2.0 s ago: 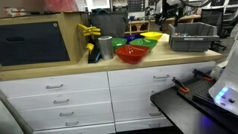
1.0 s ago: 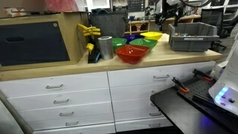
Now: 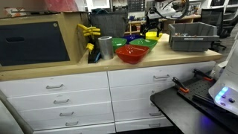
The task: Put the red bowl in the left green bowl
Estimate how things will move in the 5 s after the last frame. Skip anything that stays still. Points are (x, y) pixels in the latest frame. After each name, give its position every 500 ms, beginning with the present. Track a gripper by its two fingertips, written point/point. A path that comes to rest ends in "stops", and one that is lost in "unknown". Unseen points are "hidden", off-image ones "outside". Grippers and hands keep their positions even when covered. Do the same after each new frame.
red bowl: (132, 54) (132, 54) (132, 54) (133, 54) (134, 54) (131, 55) (127, 56) (133, 60) (138, 62) (134, 60) (130, 57)
gripper: (157, 37)/(145, 39) (145, 42)/(133, 43) (142, 41)/(130, 41) (155, 42)/(143, 46) (163, 44)/(152, 49) (157, 44)/(146, 48) (152, 44)/(141, 48) (145, 43)/(134, 46) (144, 53)/(139, 55) (141, 54)/(139, 54) (138, 52)/(137, 52)

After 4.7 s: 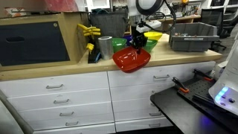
gripper: (139, 53)/(138, 54) (137, 49)/(136, 49) (135, 37)/(134, 37) (133, 30)/(132, 30) (136, 33)/(130, 32) (143, 34)/(130, 34) (149, 40)/(136, 41) (155, 44)/(144, 48) (150, 47)/(144, 49) (142, 47)/(142, 47) (142, 44)/(138, 45)

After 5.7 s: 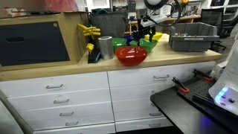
red bowl: (131, 55) (131, 55) (131, 55) (133, 55) (131, 54) (128, 54) (126, 53) (125, 52) (125, 51) (125, 47) (125, 41)
gripper: (150, 42)/(139, 46) (151, 43)/(139, 46) (152, 46)/(140, 49) (149, 51)/(143, 52) (144, 51)/(142, 51) (141, 49)/(140, 49) (137, 46)/(136, 46) (135, 43)/(134, 43) (135, 42)/(134, 42) (133, 38)/(132, 38) (132, 34)/(130, 34)

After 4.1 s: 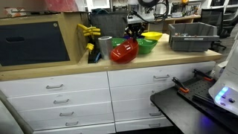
red bowl: (125, 51) (125, 45) (125, 39) (125, 33) (128, 29) (129, 28) (126, 29) (121, 31) (117, 34) (115, 36) (113, 38)
gripper: (135, 41)/(133, 42) (132, 37)/(131, 37) (132, 33)/(131, 33) (136, 24)/(135, 24) (140, 20)/(139, 20) (142, 19)/(141, 19) (138, 21)/(136, 21) (132, 26)/(131, 26) (130, 27)/(129, 27) (127, 32)/(126, 32) (125, 36)/(124, 35)

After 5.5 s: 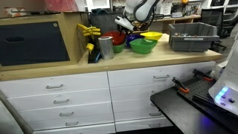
red bowl: (113, 39) (114, 41) (114, 43) (113, 43) (112, 43) (111, 43) (112, 43) (117, 42) (123, 44) stops
green bowl: (115, 45) (115, 45) (114, 45) (114, 45) (113, 45) (112, 45) (113, 45) (118, 45) (123, 46) stops
green bowl: (143, 46) (143, 46) (143, 46) (143, 46) (143, 46) (143, 46) (143, 46) (144, 46) (148, 45) stops
gripper: (125, 38)/(120, 36) (123, 39)/(114, 35) (124, 42)/(114, 39) (126, 43)/(115, 40) (126, 46)/(118, 45) (123, 48)/(120, 47) (124, 44)/(123, 44) (129, 44)/(127, 44) (135, 47)/(128, 47) (133, 40)/(121, 40) (134, 32)/(122, 33)

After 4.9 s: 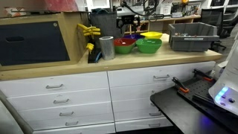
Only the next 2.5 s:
gripper: (134, 32)/(122, 33) (138, 30)/(125, 32) (146, 25)/(134, 29) (152, 22)/(141, 27) (155, 20)/(145, 25) (159, 17)/(149, 21)

